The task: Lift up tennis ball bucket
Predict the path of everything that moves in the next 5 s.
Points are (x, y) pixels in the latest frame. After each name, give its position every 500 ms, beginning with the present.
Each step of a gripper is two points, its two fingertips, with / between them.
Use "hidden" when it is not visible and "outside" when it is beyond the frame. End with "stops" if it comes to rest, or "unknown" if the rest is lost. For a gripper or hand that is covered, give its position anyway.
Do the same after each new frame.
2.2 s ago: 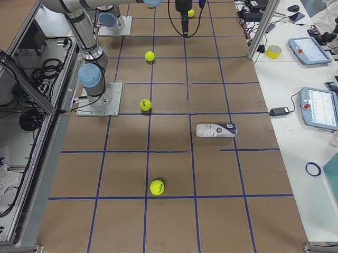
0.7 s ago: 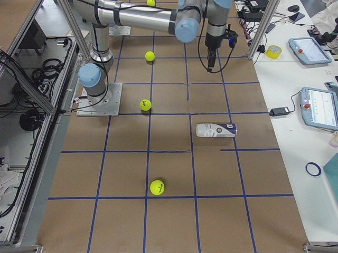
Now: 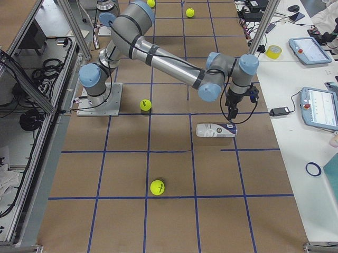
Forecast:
white tennis ball can: (216, 130) (216, 130) (216, 130) (216, 130) (216, 129) (217, 124) (219, 106) (218, 89) (215, 73) (208, 59) (199, 49)
robot's right gripper: (227, 106)/(229, 119) (229, 123)/(232, 136) (229, 125)/(232, 138) (231, 125)/(234, 138) (229, 126)/(232, 138) (229, 119)/(232, 129) (229, 98)/(235, 108) (227, 78)/(236, 83) (217, 62)/(228, 65) (203, 48)/(213, 48) (193, 41)/(203, 40)

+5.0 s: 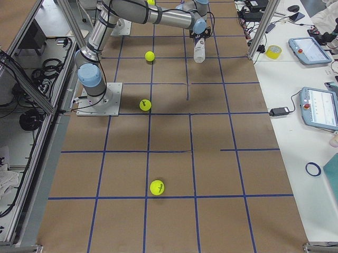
white tennis ball can: (200, 50) (196, 48) (193, 47) (196, 46) (200, 46) (204, 46) (205, 46) stops
robot's left gripper: outside outside outside outside outside (185, 3)/(185, 7) (200, 12)/(202, 13) (209, 22)/(212, 21) (209, 30)/(213, 26) (205, 37)/(209, 32) (203, 39)/(207, 34)
robot's right gripper: (194, 41)/(203, 41) (188, 40)/(197, 38) (186, 39)/(194, 38) (183, 38)/(194, 36) (188, 38)/(200, 37) (200, 40)/(213, 41) (199, 37)/(212, 41) (186, 27)/(199, 35) (180, 23)/(193, 31) (180, 23)/(190, 34) (182, 22)/(189, 34)

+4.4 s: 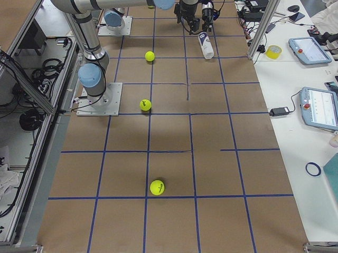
white tennis ball can: (206, 45) (206, 45) (207, 44) (210, 36) (213, 28) (212, 26) (209, 29) (207, 32) (205, 35) (204, 36) (202, 38)
robot's left gripper: (205, 36)/(209, 31) (203, 39)/(207, 34) (206, 36)/(208, 33) (213, 22)/(213, 22) (215, 13)/(215, 13) (209, 15)/(209, 15) (205, 17)/(205, 17) (205, 25)/(205, 26) (205, 29)/(205, 29) (206, 24)/(204, 30) (207, 17)/(204, 24)

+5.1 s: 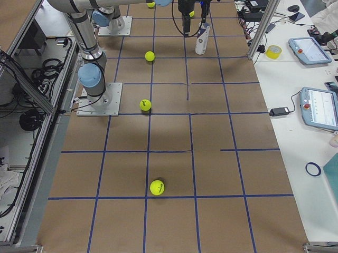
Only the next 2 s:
robot's left gripper: (206, 16)/(204, 23) (194, 2)/(192, 8) outside/(173, 2) outside outside

